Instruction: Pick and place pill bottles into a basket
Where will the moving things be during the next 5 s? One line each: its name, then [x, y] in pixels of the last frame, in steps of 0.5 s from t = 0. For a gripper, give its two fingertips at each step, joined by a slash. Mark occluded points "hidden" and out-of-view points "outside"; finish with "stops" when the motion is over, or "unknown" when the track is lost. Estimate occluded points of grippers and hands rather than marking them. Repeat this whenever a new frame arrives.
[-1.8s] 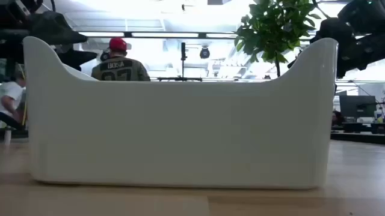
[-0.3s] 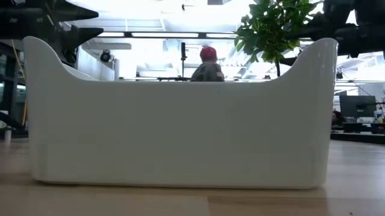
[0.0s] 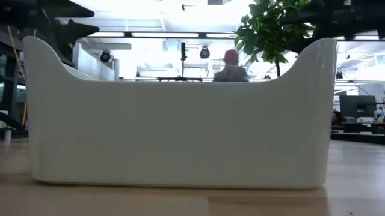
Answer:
robot's left gripper: [99, 32]/[94, 15] [89, 44]/[84, 34] [93, 58]/[87, 53] [99, 57]/[94, 54] [105, 69]/[100, 69] [113, 78]/[108, 80] [119, 74]/[116, 76] [128, 67]/[127, 68] [126, 80]/[124, 80] [134, 76]/[132, 75] [135, 81]/[133, 81]
robot's right gripper: [275, 26]/[273, 47] [260, 52]/[259, 61] [255, 71]/[252, 78] [243, 78]/[243, 85] [241, 76]/[242, 84] [238, 87]/[242, 95] [235, 86]/[240, 96] [218, 77]/[222, 87] [226, 92]/[234, 101] [226, 99]/[234, 110] [226, 104]/[235, 112]

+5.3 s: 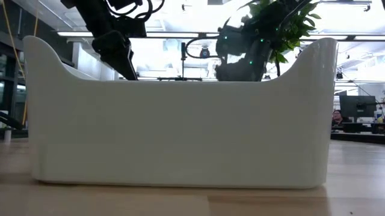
orange pill bottle: hidden hidden hidden hidden [218, 94] [208, 61] [199, 21] [175, 32] [157, 49] [151, 59] [140, 74]
robot's left gripper: [135, 80]/[134, 81] [134, 81]/[133, 81] [134, 81]/[133, 81] [134, 81]/[133, 82] [134, 81]/[133, 81] [134, 81]/[133, 81] [137, 89]/[136, 90] [147, 82]/[144, 84] [143, 66]/[142, 66] [156, 16]/outside outside
robot's right gripper: [226, 117]/[235, 124] [223, 123]/[232, 130] [224, 125]/[230, 129] [224, 125]/[229, 128] [210, 107]/[215, 111] [200, 51]/[204, 59] outside/[198, 16] [153, 27]/[169, 49] [140, 29]/[156, 54] [135, 48]/[150, 69] [122, 46]/[139, 66]

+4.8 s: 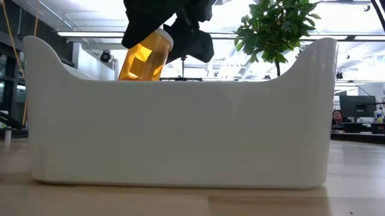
orange pill bottle: [144, 64] [135, 88] hidden [106, 123] stops
robot's left gripper: outside outside [138, 7]/outside [132, 7]/outside [126, 16]/outside [114, 42]/[110, 33] [84, 57]/[78, 52] [82, 51]/[76, 45] [82, 51]/[76, 45] [81, 51]/[76, 45] [79, 50]/[73, 41]
robot's right gripper: [125, 46]/[143, 67] [106, 77]/[129, 98] [97, 74]/[121, 100] [94, 70]/[123, 103] [91, 14]/[116, 60] [166, 40]/[174, 56] [189, 59]/[194, 69] [192, 67]/[198, 76] [189, 81]/[195, 90] [187, 83]/[195, 91] [191, 92]/[200, 100]

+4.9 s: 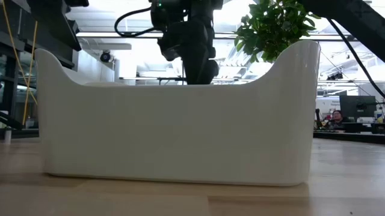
white pill bottle: hidden hidden hidden hidden hidden hidden hidden hidden hidden [199, 92] [190, 38]
robot's right gripper: [192, 90]/[200, 98] [187, 95]/[199, 102] [181, 103]/[200, 111] [187, 116]/[207, 120] [191, 118]/[210, 121] [191, 119]/[205, 121] [194, 118]/[202, 120] [195, 118]/[202, 119] [201, 116]/[207, 117] [201, 80]/[207, 85] [192, 21]/[198, 34]

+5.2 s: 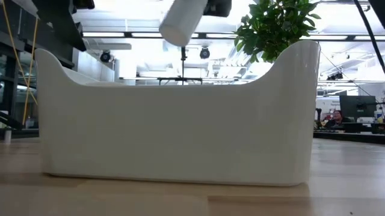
white plastic basket: [178, 124] [178, 124] [178, 124] [177, 124] [171, 123] [170, 123] [177, 123] stops
orange pill bottle: [106, 123] [106, 123] [107, 123] [108, 123] [102, 123] [89, 120] [80, 119] [79, 118] [76, 117] [74, 115] [73, 113]
white pill bottle: [184, 16] [173, 24] [159, 57] [144, 91] [136, 94] [131, 89] [128, 65] [155, 41] [155, 57] hidden hidden
robot's left gripper: [84, 51]/[80, 41] [89, 63]/[85, 54] [93, 59]/[89, 48] [86, 63]/[80, 53] [86, 63]/[80, 54] [86, 64]/[80, 54] [86, 64]/[80, 54] [84, 64]/[79, 55] [85, 65]/[79, 56] [85, 64]/[80, 55] [89, 63]/[83, 53]
robot's right gripper: outside/[192, 18] [174, 10]/[182, 27] [156, 62]/[167, 73] [145, 76]/[157, 86] [135, 79]/[148, 91] [130, 70]/[146, 87] [133, 49]/[146, 68] [157, 22]/[169, 45] [153, 39]/[166, 59] [148, 70]/[163, 87] [123, 68]/[140, 85]

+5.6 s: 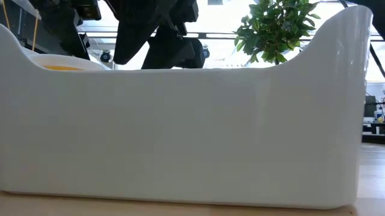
robot's right gripper: [121, 63]/[140, 84] [119, 53]/[135, 73] [143, 42]/[154, 62] [165, 67]/[173, 79] [148, 64]/[162, 81] [134, 75]/[155, 92] [137, 93]/[161, 106] [132, 108]/[159, 121] [133, 114]/[156, 125] [134, 121]/[154, 130] [137, 123]/[150, 129]

